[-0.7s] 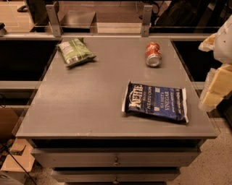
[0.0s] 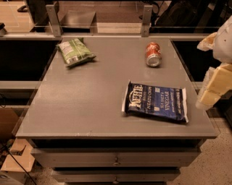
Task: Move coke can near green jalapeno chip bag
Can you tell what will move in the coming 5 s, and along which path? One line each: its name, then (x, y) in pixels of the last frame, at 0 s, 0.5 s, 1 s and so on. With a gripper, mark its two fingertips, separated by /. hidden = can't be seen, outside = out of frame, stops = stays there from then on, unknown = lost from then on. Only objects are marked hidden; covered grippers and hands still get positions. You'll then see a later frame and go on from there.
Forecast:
red coke can: (153, 54) (153, 54) (153, 54) (153, 54) (153, 54) (153, 54) (153, 54) (153, 54) (151, 53) (146, 51) (136, 47)
robot gripper: (199, 106)/(198, 47) (188, 103)/(190, 48) (177, 99)/(182, 48) (163, 92)/(172, 47) (153, 82)/(167, 42) (146, 72)/(165, 38) (142, 65)/(163, 37) (141, 64)/(163, 40) (142, 62)/(158, 46) (141, 60)/(150, 48) (137, 56)/(144, 44)

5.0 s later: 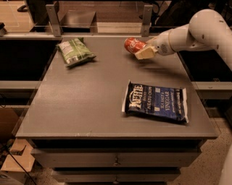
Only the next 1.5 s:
red coke can: (136, 47) (117, 48) (97, 49) (84, 49)
robot gripper: (137, 56)/(144, 44) (119, 57)/(124, 43) (101, 57)/(104, 43) (89, 58)/(91, 42)

